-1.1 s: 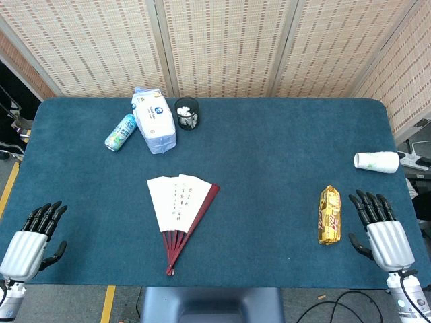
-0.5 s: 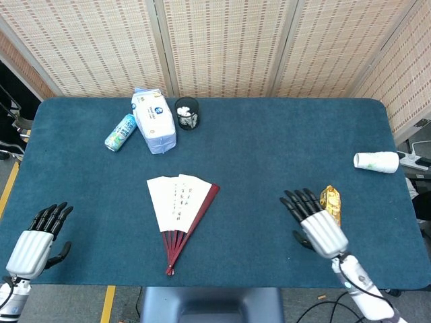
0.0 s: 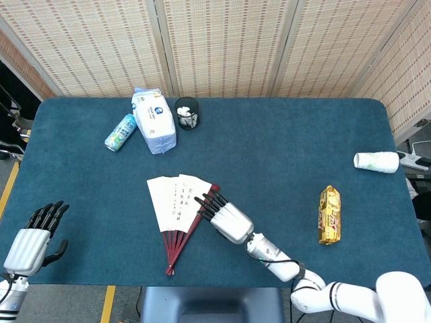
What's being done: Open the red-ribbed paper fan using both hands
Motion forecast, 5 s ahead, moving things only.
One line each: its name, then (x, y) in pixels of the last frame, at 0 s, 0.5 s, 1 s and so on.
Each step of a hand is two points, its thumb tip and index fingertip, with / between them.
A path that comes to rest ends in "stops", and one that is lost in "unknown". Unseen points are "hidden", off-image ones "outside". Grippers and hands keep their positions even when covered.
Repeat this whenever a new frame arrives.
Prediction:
red-ribbed paper fan: (181, 210) (181, 210) (180, 210) (179, 209) (178, 207) (174, 203) (167, 198) (158, 196) (152, 196) (150, 193) (156, 180)
left robot hand: (66, 241)/(69, 205) (64, 241)/(66, 206) (62, 239)/(64, 204) (59, 238)/(60, 203) (61, 238)/(62, 206) (67, 239)/(72, 214) (95, 234)/(97, 213) (126, 222)/(125, 192) (130, 211)/(129, 190) (123, 206)/(121, 194) (101, 199)/(100, 182)
right robot hand: (207, 222)/(198, 212) (196, 226)/(184, 213) (192, 226)/(182, 212) (189, 227)/(178, 213) (186, 224)/(177, 210) (180, 216)/(170, 201) (172, 206)/(162, 190) (158, 202)/(151, 185) (153, 202)/(146, 184) (158, 198)/(151, 180) (180, 196)/(174, 177)

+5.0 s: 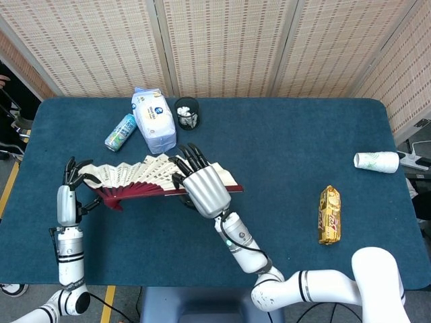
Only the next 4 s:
red-ribbed paper fan: (156, 180) (140, 177) (145, 192) (145, 203) (145, 213) (139, 215) (130, 215) stops
left robot hand: (101, 199)/(100, 182) (90, 191)/(86, 178) (99, 209)/(99, 196) (98, 227)/(100, 195) (101, 238)/(102, 201) (93, 240)/(93, 201) (75, 247)/(78, 210) (67, 244)/(65, 211) (63, 227)/(50, 194)
right robot hand: (180, 196)/(174, 177) (201, 208)/(189, 189) (215, 223)/(204, 204) (223, 229)/(211, 212) (243, 236)/(226, 210) (278, 240)/(256, 202) (301, 238)/(282, 196) (313, 241)/(299, 197) (326, 246)/(320, 201)

